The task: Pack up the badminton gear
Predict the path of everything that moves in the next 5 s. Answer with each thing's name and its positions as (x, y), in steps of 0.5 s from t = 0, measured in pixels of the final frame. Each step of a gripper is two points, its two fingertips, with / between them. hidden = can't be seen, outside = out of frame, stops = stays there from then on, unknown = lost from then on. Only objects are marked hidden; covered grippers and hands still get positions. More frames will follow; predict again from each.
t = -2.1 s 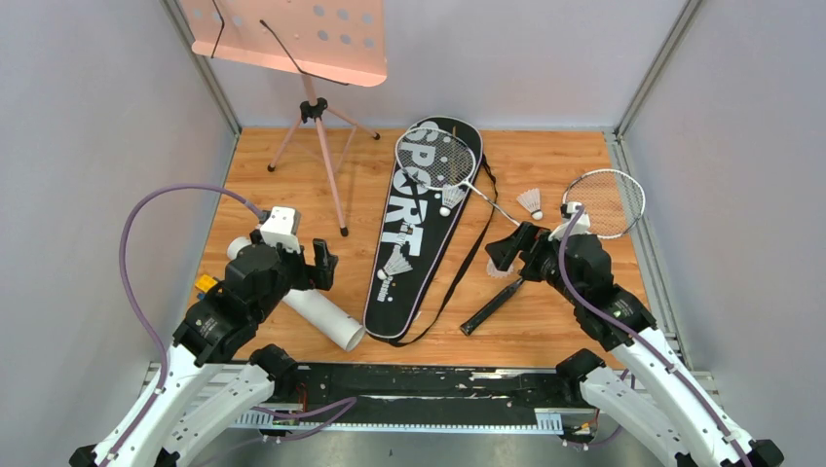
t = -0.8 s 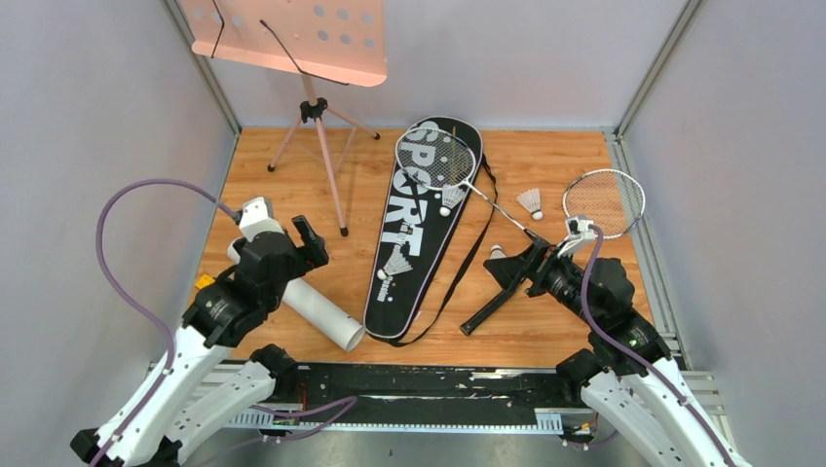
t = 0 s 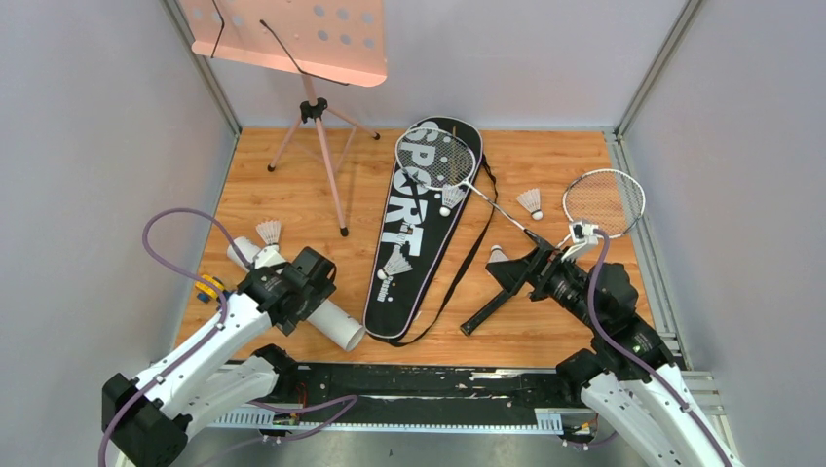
white shuttlecock tube: (296, 293) (296, 293) (296, 293) (299, 288) (299, 284) (293, 279) (289, 279) (284, 279) (275, 277) (306, 241) (339, 222)
clear round tube lid: (354, 338) (354, 338) (354, 338) (349, 337) (327, 338) (311, 337) (306, 337) (306, 336) (305, 332) (360, 263) (382, 248)
white shuttlecock: (270, 235) (270, 235) (270, 235) (275, 234) (295, 235) (308, 248) (310, 262) (309, 269) stops
robot's left gripper: (295, 318)/(323, 291) (305, 322)/(329, 295) (311, 322)/(330, 299) (311, 316)/(327, 294) (299, 312)/(314, 290) (287, 303)/(303, 282) (286, 304)/(302, 283) (284, 306)/(300, 285) (275, 303)/(291, 281) (282, 291)/(311, 268) (308, 234)/(345, 246)
robot's right gripper: (487, 265)/(512, 265) (488, 266)/(512, 266) (487, 270)/(510, 270) (486, 268)/(511, 270) (469, 250)/(492, 252) (373, 277)/(396, 264) (321, 319)/(338, 302) (314, 324)/(328, 310) (315, 313)/(317, 312) (370, 255)/(371, 255) (393, 242)/(394, 242)

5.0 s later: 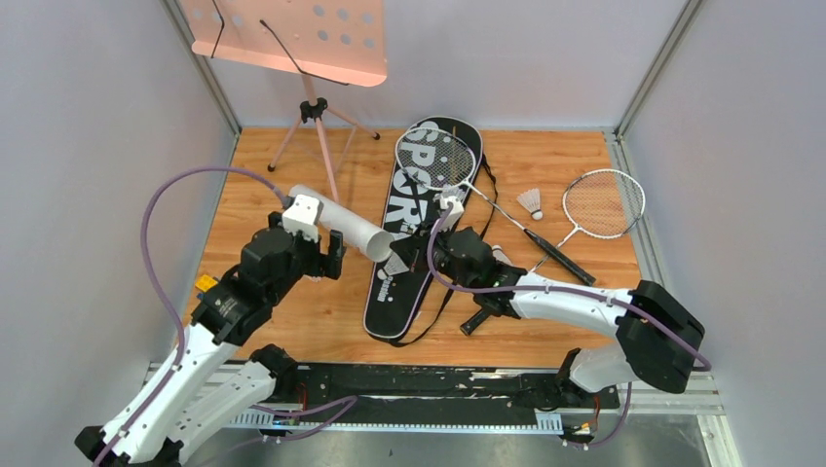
white shuttlecock tube: (339, 222) (347, 226) (350, 231) (347, 236) (335, 238) (321, 232) (310, 228) (302, 226) (294, 225) (287, 227) (269, 232)
clear round tube lid: (382, 248) (391, 248) (392, 254) (388, 257) (393, 251) (424, 260) (472, 281) (528, 307) (545, 319) stops
robot's left gripper: (308, 235)/(345, 247) (339, 236)/(355, 273) (351, 224)/(361, 258) (348, 231)/(356, 258) (331, 227)/(345, 251) (315, 222)/(333, 243) (298, 221)/(321, 240) (294, 221)/(318, 239) (283, 222)/(309, 238) (281, 224)/(307, 240) (259, 225)/(289, 240)
robot's right gripper: (393, 242)/(394, 242) (399, 243)/(400, 243) (401, 252)/(402, 252) (398, 257)/(399, 256) (400, 246)/(401, 246) (427, 250)/(428, 250) (486, 279)/(487, 280) (550, 308)/(550, 310) (551, 325)/(554, 332) (528, 284)/(535, 294) (438, 243)/(450, 247)

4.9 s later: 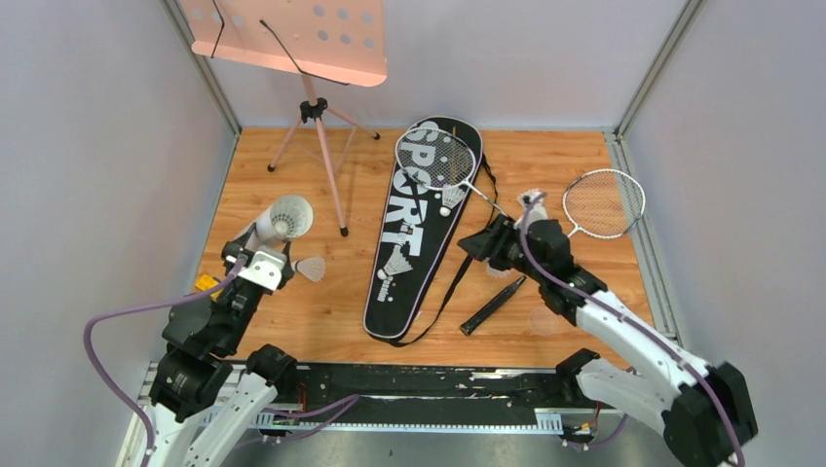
white shuttlecock tube: (272, 228) (258, 242) (253, 249) (254, 252) (258, 253) (279, 259) (306, 261) (330, 263) (333, 263) stops
white shuttlecock: (310, 270) (310, 270) (308, 270) (308, 268) (311, 268) (352, 230) (373, 222) (389, 218) (378, 235) (372, 242) (369, 244)
robot's left gripper: (260, 224)/(290, 238) (248, 231)/(279, 247) (242, 236)/(274, 252) (242, 239)/(274, 255) (249, 240)/(279, 257) (269, 246)/(296, 264) (308, 254)/(329, 274) (324, 254)/(341, 276) (329, 255)/(345, 278) stops
robot's right gripper: (459, 243)/(471, 247) (338, 247)/(351, 248) (311, 260)/(322, 265) (309, 265)/(314, 268) (316, 265)/(317, 266) (350, 232)/(351, 232) (421, 213)/(422, 212) (399, 235)/(400, 233) (397, 249)/(397, 248) (385, 268)/(387, 241) (372, 277)/(375, 242)

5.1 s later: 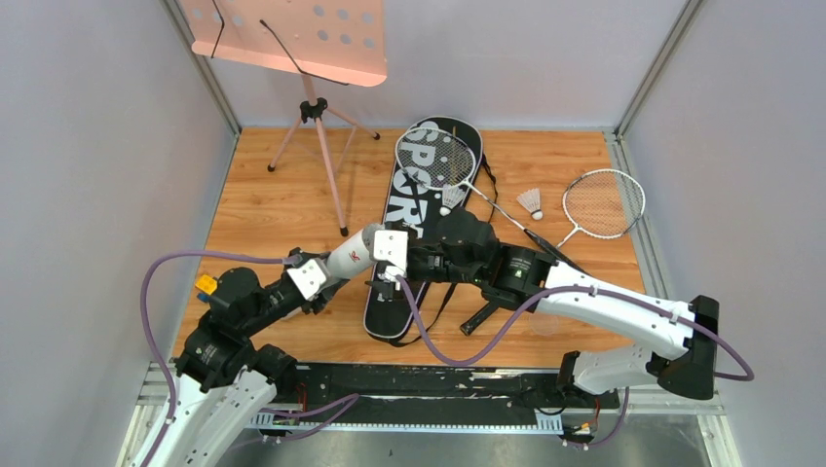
white shuttlecock tube: (338, 264) (337, 264) (334, 262) (335, 262) (345, 269) (345, 274) (325, 271) (316, 271) (324, 270) (326, 270) (329, 274)
white shuttlecock: (369, 245) hidden hidden hidden hidden hidden (353, 249) (339, 245) (345, 242) (340, 236) (345, 241)
robot's right gripper: (367, 280)/(370, 245) (355, 284)/(356, 251) (358, 270)/(358, 268) (361, 270)/(361, 268) (364, 274)/(364, 271) (370, 288)/(378, 246) (400, 269)/(419, 244) (416, 251)/(429, 246) (400, 259)/(410, 255) (397, 261)/(405, 258) (398, 258)/(400, 257)

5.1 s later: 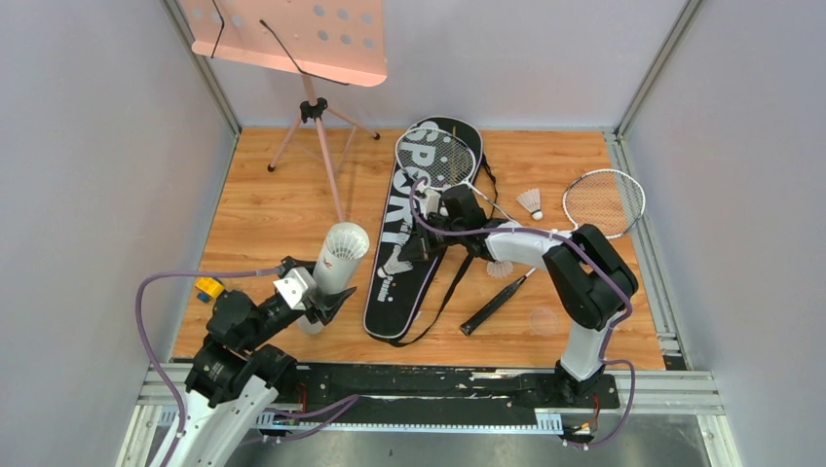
white shuttlecock tube: (330, 275) (337, 276) (340, 278) (344, 278) (348, 278) (348, 279) (348, 279) (348, 275) stops
white shuttlecock: (346, 243) (356, 239) (363, 237) hidden hidden hidden hidden hidden hidden hidden hidden
white shuttlecock: (396, 263) (419, 217) (425, 191) (411, 204) (394, 227) (393, 242) (393, 253) (392, 248) stops
robot's left gripper: (336, 261)/(355, 286) (341, 263)/(359, 288) (344, 266)/(361, 289) (347, 267)/(364, 291) (351, 262)/(366, 288) (358, 263)/(369, 292) (356, 266)/(367, 294) (348, 261)/(362, 288) stops
robot's right gripper: (399, 256)/(400, 256) (418, 213)/(419, 213) (445, 184)/(445, 183) (411, 234)/(411, 232) (400, 233)/(401, 231) (395, 251)/(395, 250) (396, 262)/(399, 243) (438, 258)/(454, 241) (482, 256)/(499, 247) (492, 263)/(505, 253) (487, 261)/(505, 248)

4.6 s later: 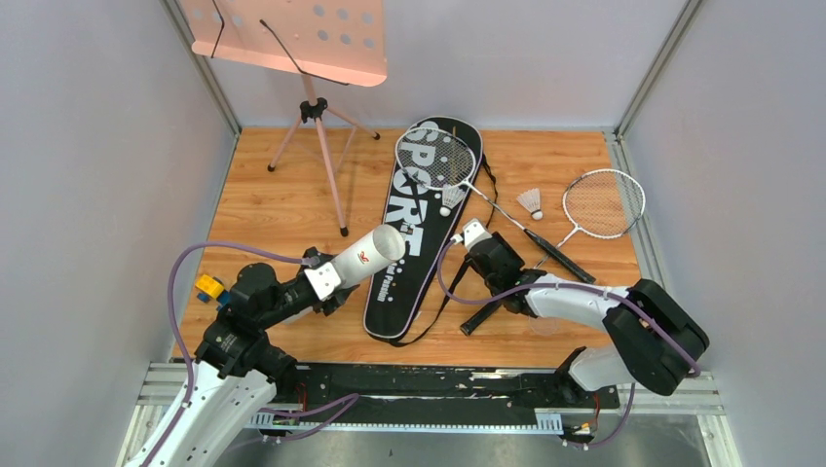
white shuttlecock: hidden hidden hidden hidden hidden hidden hidden (475, 206) (426, 241) (404, 244) (394, 249)
robot's right gripper: (494, 263)/(507, 253) (485, 258)/(507, 245) (509, 258)/(526, 251) (510, 266)/(527, 256) (503, 261)/(522, 250) (500, 260)/(514, 250) (502, 246)/(503, 245) (488, 201)/(489, 201) (439, 240)/(439, 240) (415, 245)/(422, 243) (408, 237)/(418, 235)

